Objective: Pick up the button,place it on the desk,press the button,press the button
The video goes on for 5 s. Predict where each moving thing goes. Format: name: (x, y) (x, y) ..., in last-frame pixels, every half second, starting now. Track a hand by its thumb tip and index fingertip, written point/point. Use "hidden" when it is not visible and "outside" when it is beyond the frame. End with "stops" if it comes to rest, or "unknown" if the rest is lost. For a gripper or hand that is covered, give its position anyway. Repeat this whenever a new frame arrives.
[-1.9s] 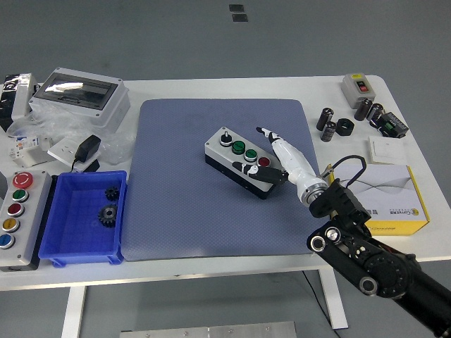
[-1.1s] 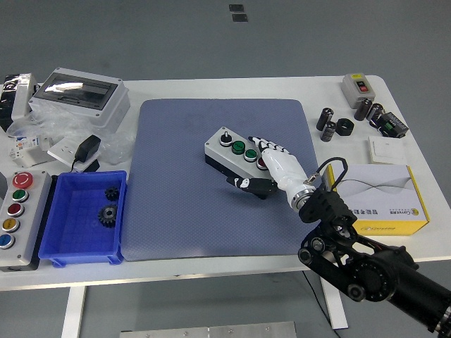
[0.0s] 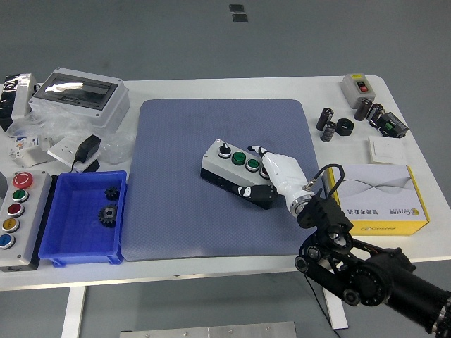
grey four-button control box: (242, 174) (238, 168) (232, 196) (234, 199) (234, 201) (235, 195) (238, 193) stops
white and black robot hand: (233, 189)/(248, 148) (230, 183)/(247, 145) (230, 215)/(231, 171) (233, 218)/(231, 174) (233, 220)/(231, 177) (237, 213)/(229, 171) (243, 208)/(232, 169) (248, 204)/(235, 166) (267, 192)/(255, 150) (287, 185)/(274, 144) (274, 188)/(260, 172)

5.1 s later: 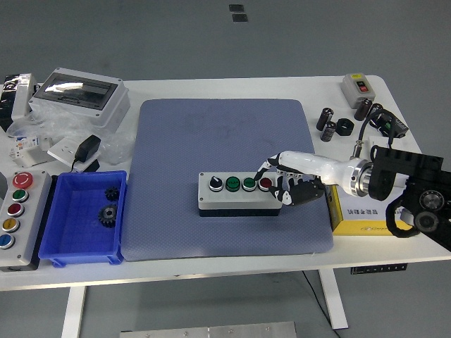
white and black robot hand: (270, 189)/(255, 180) (273, 183)/(259, 179) (276, 185)/(263, 181) (278, 165)/(267, 156) (315, 136)/(324, 103) (343, 100)/(348, 87) (352, 99)/(349, 92) (355, 99)/(350, 91) (348, 100)/(343, 93) (346, 104)/(340, 96) (351, 102)/(342, 94)

